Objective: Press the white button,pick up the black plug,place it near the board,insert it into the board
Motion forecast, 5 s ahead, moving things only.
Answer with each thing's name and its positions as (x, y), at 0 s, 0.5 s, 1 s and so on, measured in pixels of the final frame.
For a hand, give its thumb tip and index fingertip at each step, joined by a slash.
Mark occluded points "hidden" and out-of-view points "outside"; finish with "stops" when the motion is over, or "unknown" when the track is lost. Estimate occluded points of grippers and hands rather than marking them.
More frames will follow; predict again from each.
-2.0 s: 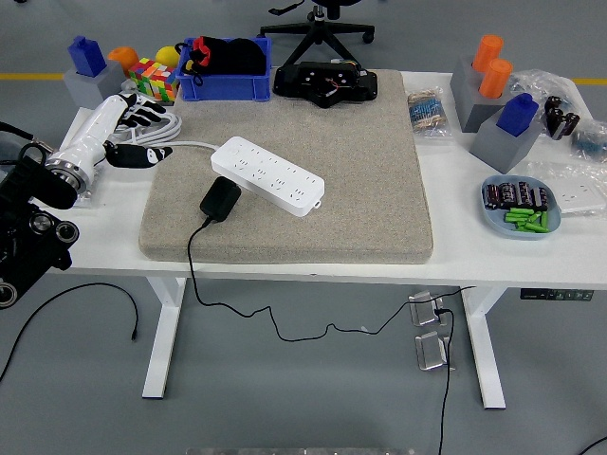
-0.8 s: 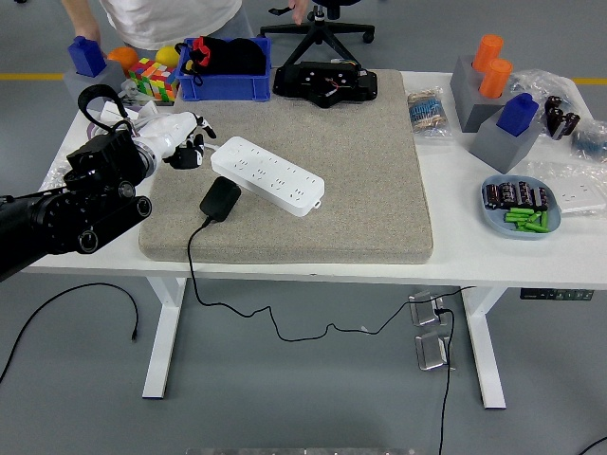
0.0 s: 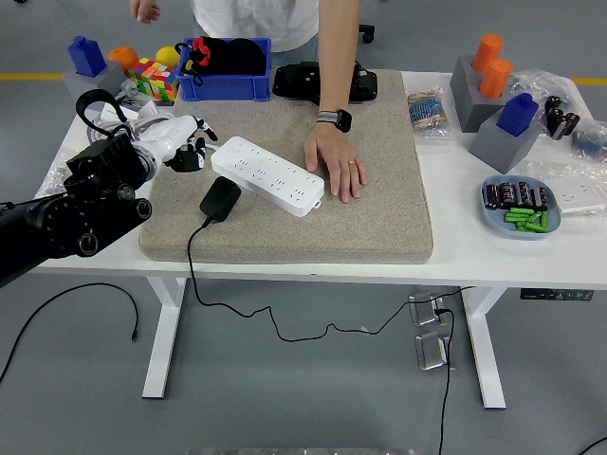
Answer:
black plug adapter: (220, 199) (220, 199) (220, 199) (220, 199) (219, 213) (217, 245) (216, 264) stops
white power strip: (268, 175) (268, 175) (268, 175) (268, 175) (268, 188) (268, 216) (268, 233) stops
white robot hand: (201, 140)/(216, 139) (201, 140)/(216, 139) (196, 138)/(211, 136) (193, 137)/(209, 136) (191, 138)/(207, 137) (189, 141)/(205, 140) (195, 157)/(212, 156) (194, 187)/(212, 186) (210, 199)/(228, 199) (213, 204)/(230, 206) (215, 206)/(232, 208)
human hand on the right: (311, 170)/(335, 194) (310, 173)/(325, 196) (399, 43)/(411, 52) (416, 63)/(436, 65) (417, 80)/(440, 82) (421, 96)/(446, 99) (424, 105)/(450, 108) (410, 101)/(438, 103) (326, 203)/(355, 238) (306, 225)/(334, 257) (307, 225)/(335, 258)
human hand on the left: (157, 9)/(152, 21) (161, 19)/(156, 23) (180, 43)/(169, 42) outside outside outside outside outside outside outside outside

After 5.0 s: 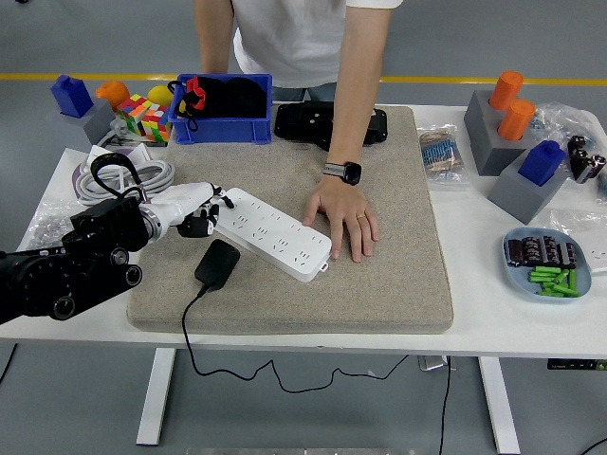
black plug adapter: (216, 264) (216, 264) (216, 264) (216, 264) (216, 264) (216, 264) (215, 264) (210, 262) (207, 261) (215, 252) (235, 238)
white robot hand: (215, 206)/(232, 208) (215, 186)/(233, 185) (206, 181)/(222, 171) (217, 246)/(211, 190) (223, 253)/(202, 197) (236, 275)/(204, 217) (234, 279)/(207, 227) (230, 277)/(206, 233) (226, 270)/(202, 235) (233, 261)/(210, 227) (252, 247)/(229, 209)

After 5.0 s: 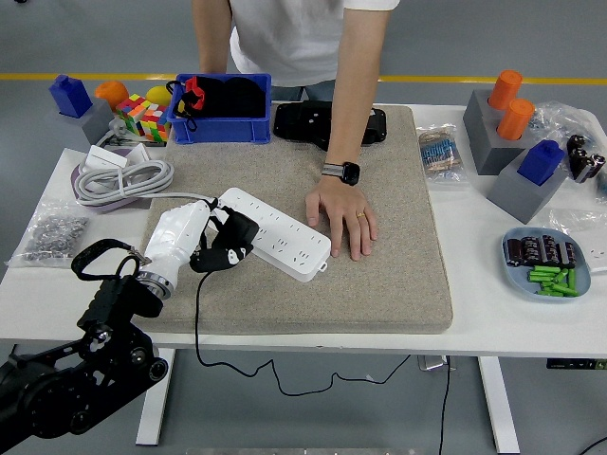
black plug adapter: (235, 238) (245, 234) (247, 235) (247, 238) (248, 240) (249, 241) (250, 243) (250, 242) (251, 241) stops
white robot hand: (252, 247)/(229, 209) (262, 245)/(239, 206) (263, 246)/(241, 207) (263, 248)/(242, 210) (265, 251)/(244, 212) (265, 254)/(245, 213) (266, 260)/(244, 214) (266, 258)/(245, 215) (271, 255)/(249, 207) (281, 247)/(250, 187) (283, 238)/(250, 181)

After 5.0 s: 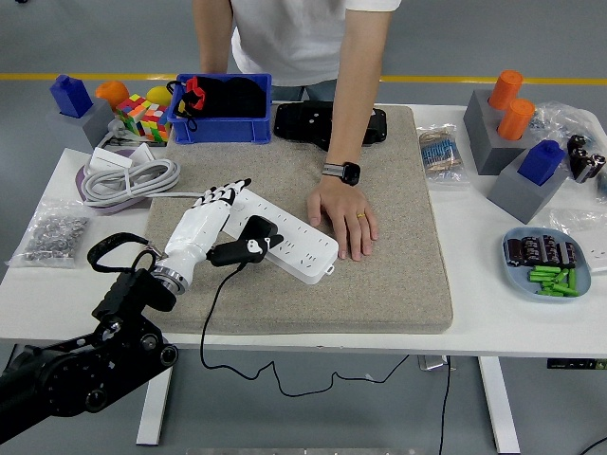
white robot hand: (283, 238)/(250, 181) (254, 241)/(244, 174) (264, 272)/(249, 216) (268, 282)/(249, 225) (268, 279)/(249, 219) (270, 281)/(252, 222) (278, 280)/(260, 221) (284, 273)/(267, 215) (279, 252)/(264, 195) (239, 205)/(214, 150) (161, 152)/(124, 115)
human hand on the right: (315, 225)/(342, 258) (311, 225)/(341, 258) (309, 225)/(340, 257) (309, 225)/(340, 257) (309, 225)/(340, 257) (309, 225)/(340, 257) (310, 225)/(340, 257) (311, 225)/(341, 258) (313, 221)/(344, 252) (323, 205)/(356, 234) outside

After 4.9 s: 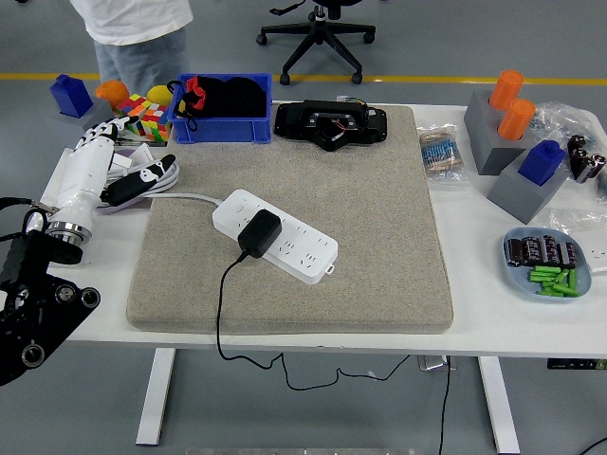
white robot hand: (175, 157)/(138, 118) (109, 132)/(67, 101) (79, 134)/(39, 112) (46, 131)/(2, 110) (53, 151)/(13, 135) (45, 155)/(5, 139) (43, 163)/(2, 148) stops

